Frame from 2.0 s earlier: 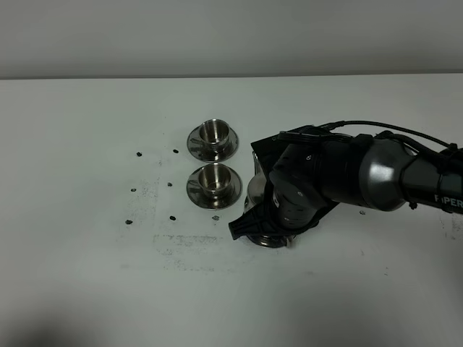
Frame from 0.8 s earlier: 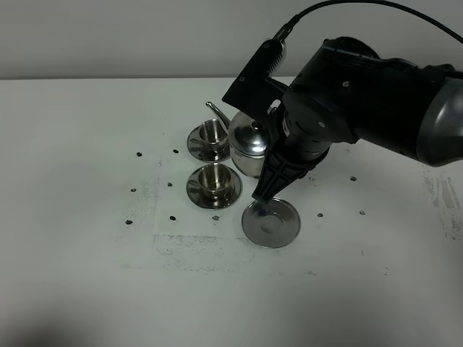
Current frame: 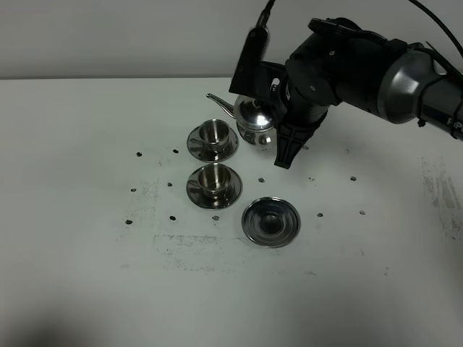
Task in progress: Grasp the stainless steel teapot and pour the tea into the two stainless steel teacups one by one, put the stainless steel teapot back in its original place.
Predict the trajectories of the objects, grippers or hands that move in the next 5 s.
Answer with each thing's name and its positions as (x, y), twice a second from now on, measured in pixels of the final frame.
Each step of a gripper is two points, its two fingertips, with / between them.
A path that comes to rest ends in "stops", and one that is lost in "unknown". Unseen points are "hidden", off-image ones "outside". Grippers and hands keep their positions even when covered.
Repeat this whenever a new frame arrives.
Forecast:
stainless steel teapot: (257, 119) (257, 115) (262, 113) (260, 113) (260, 112) (261, 113) stops
black robot gripper: (282, 128)/(286, 121) (283, 119)/(285, 113) (289, 114)/(290, 107) (286, 111)/(286, 104) (286, 107)/(285, 101) stops

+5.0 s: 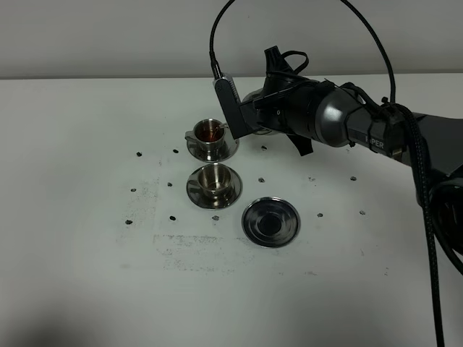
stainless steel teapot: (264, 113) (264, 112) (264, 111) (264, 110) (264, 109) (264, 109) (265, 111) (271, 119) (277, 128) (281, 137) (278, 148)
black robot gripper: (288, 106)/(286, 99) (288, 105)/(286, 98) (288, 103)/(286, 97) (288, 102)/(286, 96) (288, 102)/(286, 95) (288, 102)/(286, 95) (289, 105)/(288, 99) (296, 120)/(296, 113) (302, 134)/(305, 128) (307, 147)/(311, 141) (304, 157)/(308, 150)

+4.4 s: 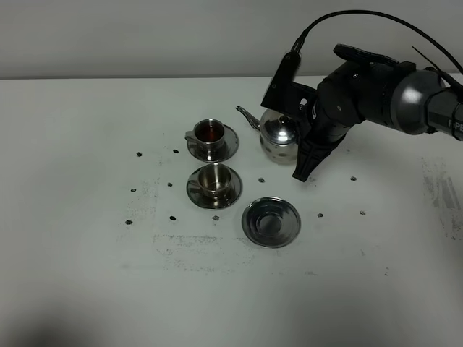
stainless steel teapot: (282, 134) (279, 146) (275, 157) (271, 168) (265, 164) (265, 162) (266, 162) (268, 161) (267, 160) (265, 157) (263, 156)
black robot gripper: (307, 145)/(312, 140) (305, 155)/(308, 149) (302, 164)/(305, 158) (300, 174)/(301, 167) (294, 166)/(294, 158) (293, 162)/(293, 155) (295, 160)/(294, 152) (296, 157)/(294, 150) (295, 154)/(293, 147) (293, 150)/(291, 143) (291, 148)/(288, 141)

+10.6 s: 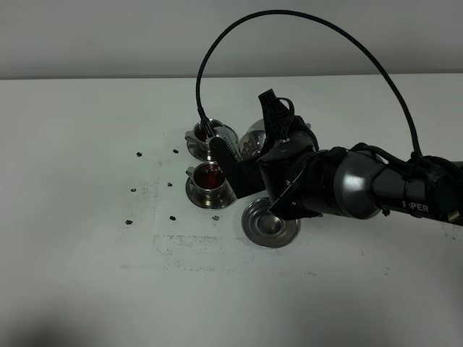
stainless steel teapot: (265, 147) (265, 147) (265, 147) (263, 143) (259, 134) (276, 145) (293, 155) (289, 164) (286, 175) (282, 186) (280, 200)
black robot gripper: (293, 137)/(289, 131) (293, 137)/(289, 131) (293, 137)/(289, 131) (292, 136)/(289, 129) (291, 132)/(289, 125) (305, 151)/(306, 144) (318, 169)/(323, 163) (314, 179)/(318, 174) (309, 195)/(315, 189) (305, 210)/(311, 205) (301, 225)/(307, 220)

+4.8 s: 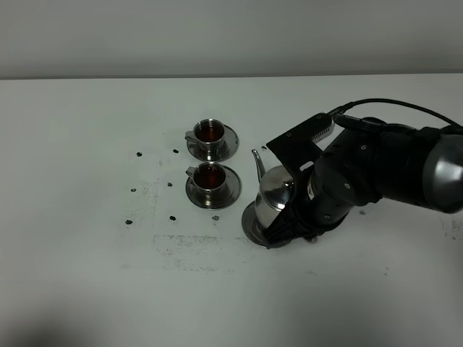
stainless steel teapot: (282, 199) (276, 201) (271, 204) (269, 208) (270, 208) (272, 208) stops
black robot gripper: (303, 225)/(310, 220) (298, 225)/(304, 220) (293, 228)/(300, 223) (291, 232)/(297, 227) (289, 233)/(299, 227) (287, 236)/(304, 226) (286, 238)/(311, 222) (299, 228)/(324, 207) outside outside outside

